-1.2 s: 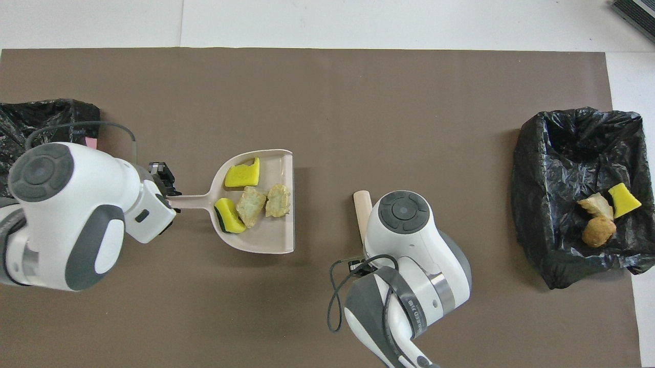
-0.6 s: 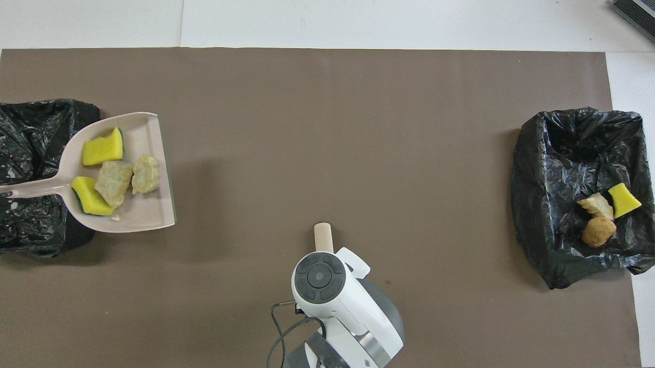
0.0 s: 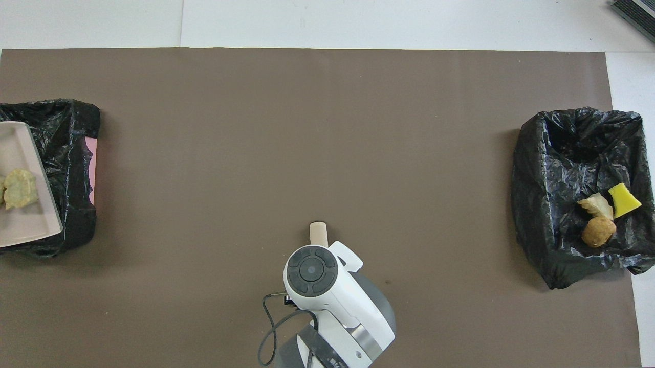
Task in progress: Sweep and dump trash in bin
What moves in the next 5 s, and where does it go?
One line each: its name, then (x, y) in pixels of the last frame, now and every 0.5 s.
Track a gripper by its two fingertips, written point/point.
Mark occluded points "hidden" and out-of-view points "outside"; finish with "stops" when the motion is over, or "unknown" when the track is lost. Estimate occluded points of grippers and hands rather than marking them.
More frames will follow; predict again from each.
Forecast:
beige dustpan: (0, 187) (0, 194) hidden hidden hidden hidden (134, 145) (226, 125) (286, 123) (316, 125) (323, 131)
yellow sponge piece: hidden hidden hidden (1, 178) (0, 192) hidden hidden hidden hidden hidden hidden
small bread piece: (19, 189) hidden (30, 212) (32, 212) (32, 212) (32, 212) (32, 212) hidden (32, 212) stops
robot's left gripper: outside outside outside outside outside outside (75, 197)/(62, 187) (210, 181)/(196, 177) (287, 170)/(274, 169) (325, 170)/(312, 170) (329, 177)/(316, 177)
robot's right gripper: (336, 300)/(310, 302) (367, 273)/(325, 277) (425, 226)/(380, 235) (502, 179)/(455, 189) (562, 164)/(516, 177) (623, 167)/(576, 176) (623, 166)/(570, 168) (635, 171)/(578, 171) (637, 172)/(580, 173) (636, 172)/(579, 173) (635, 177)/(578, 178)

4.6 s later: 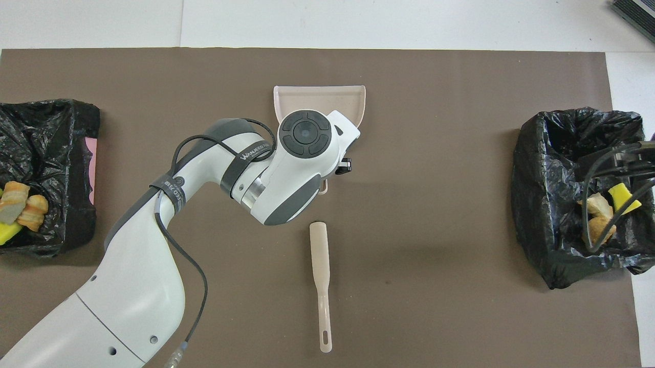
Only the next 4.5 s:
robot's left gripper: (326, 171)/(313, 171) (329, 177)/(316, 177) (333, 179)/(299, 179) (274, 170)/(229, 168) (153, 185)/(98, 178) (63, 189)/outside (56, 182)/outside (50, 180)/outside (50, 181)/outside (49, 185)/outside

